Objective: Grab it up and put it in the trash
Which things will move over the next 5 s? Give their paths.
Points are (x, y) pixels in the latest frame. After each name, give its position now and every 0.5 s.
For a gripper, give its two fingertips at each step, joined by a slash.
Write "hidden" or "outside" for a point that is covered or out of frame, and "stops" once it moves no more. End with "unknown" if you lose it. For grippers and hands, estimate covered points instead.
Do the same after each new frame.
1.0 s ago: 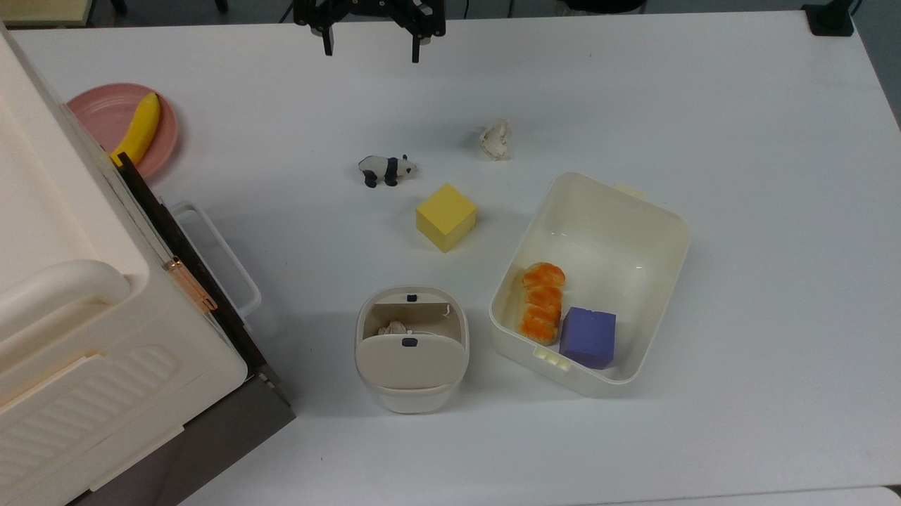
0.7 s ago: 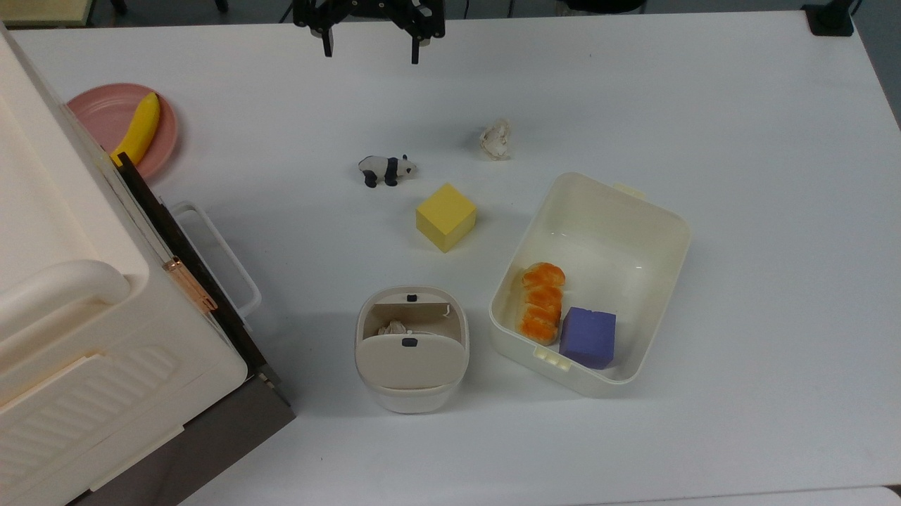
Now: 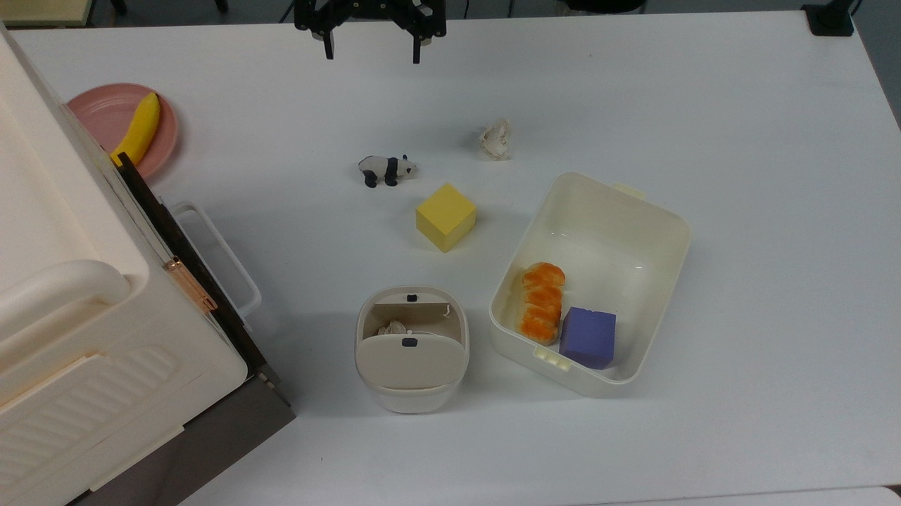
crumpled white paper: (496, 139) (496, 139) (496, 139) (496, 139) (496, 139) (496, 139) (498, 141) (504, 144) (490, 165) (441, 244) (403, 316)
gripper: (333, 54)/(412, 58) (336, 55)/(414, 58) (340, 52)/(416, 51) (352, 59)/(426, 55) (416, 82)/(480, 73) (460, 118)/(516, 109) (482, 139)/(517, 132) (505, 144)/(514, 143) (481, 146)/(490, 145) (439, 259)/(448, 259) (387, 309)/(423, 316)

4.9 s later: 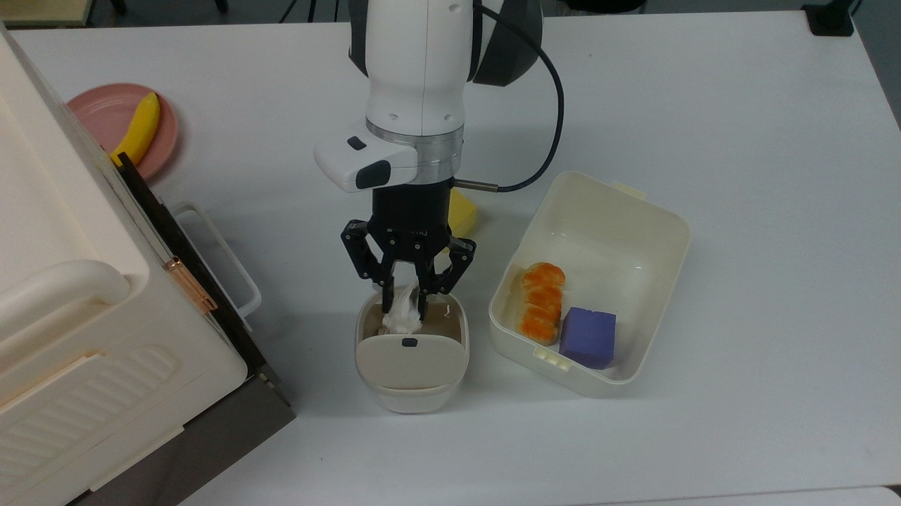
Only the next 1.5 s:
crumpled white paper: (403, 312) (407, 335) stops
gripper: (394, 309)/(419, 314) (373, 258)/(449, 278) (356, 90)/(434, 102) (340, 73)/(417, 83)

